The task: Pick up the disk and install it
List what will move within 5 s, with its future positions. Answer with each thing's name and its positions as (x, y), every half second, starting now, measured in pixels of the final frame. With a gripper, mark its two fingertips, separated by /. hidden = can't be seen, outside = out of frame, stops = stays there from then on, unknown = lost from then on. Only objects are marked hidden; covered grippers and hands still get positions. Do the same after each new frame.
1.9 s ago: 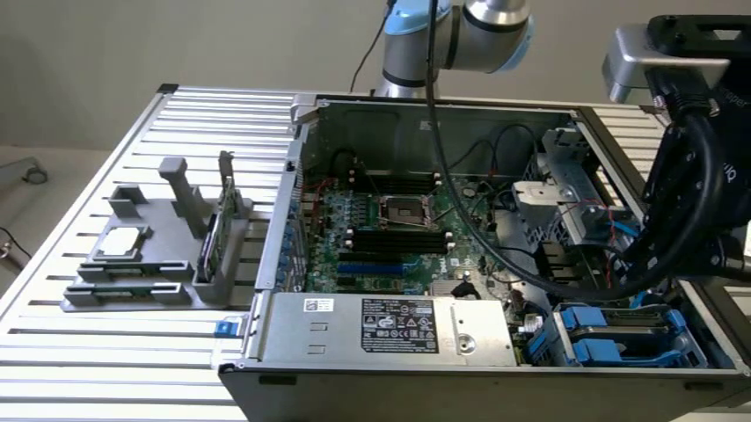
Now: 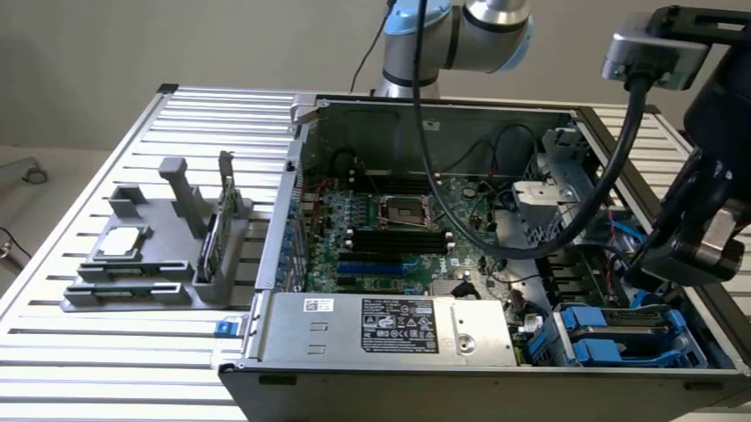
gripper: (635, 276)/(631, 290) (636, 278)/(630, 291) (637, 280)/(629, 292) (638, 282)/(628, 293) (638, 284)/(627, 294) (638, 286)/(625, 294) (638, 289)/(624, 295) (638, 291)/(622, 296) (637, 294)/(620, 298) (636, 297)/(618, 299) (634, 300)/(615, 300)

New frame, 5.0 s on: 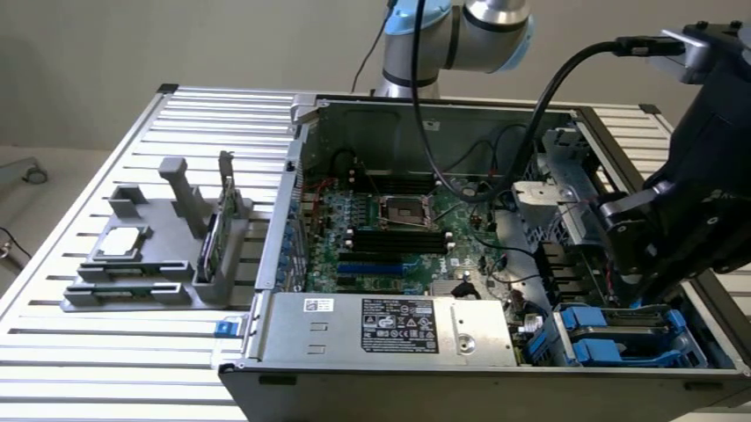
gripper: (634, 300)/(615, 300) (633, 303)/(613, 302) (631, 305)/(611, 303) (628, 308)/(608, 304) (625, 312)/(604, 306) (626, 314)/(606, 307) (644, 314)/(624, 308) (665, 314)/(644, 308) (676, 315)/(656, 309) (672, 319)/(652, 311) (667, 323)/(647, 315)

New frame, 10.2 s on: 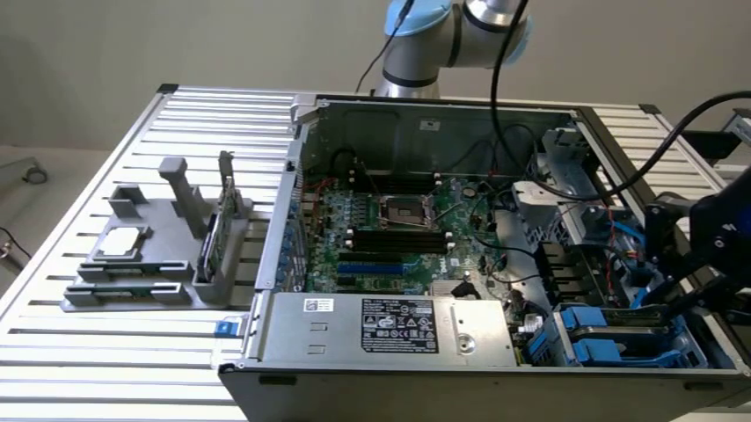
gripper: (662, 314)/(647, 301) (662, 314)/(648, 301) (663, 314)/(648, 301) (662, 313)/(648, 299) (661, 311)/(648, 298) (662, 308)/(648, 295) (663, 306)/(651, 294) (660, 302)/(654, 296) (657, 302)/(652, 296) stops

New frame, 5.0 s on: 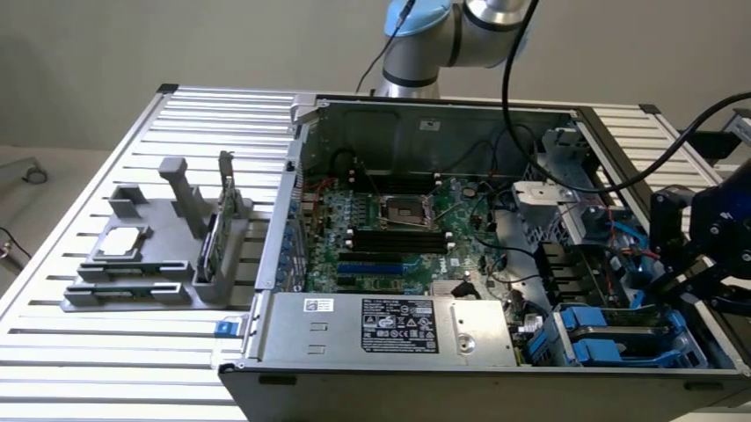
gripper: (653, 301)/(648, 296) (649, 300)/(643, 295) (645, 294)/(640, 288) (645, 292)/(640, 286) (644, 292)/(639, 287) (646, 299)/(641, 293) (646, 302)/(641, 296) (645, 302)/(640, 296) (639, 303)/(634, 297) (636, 304)/(631, 298) (640, 311)/(635, 305)

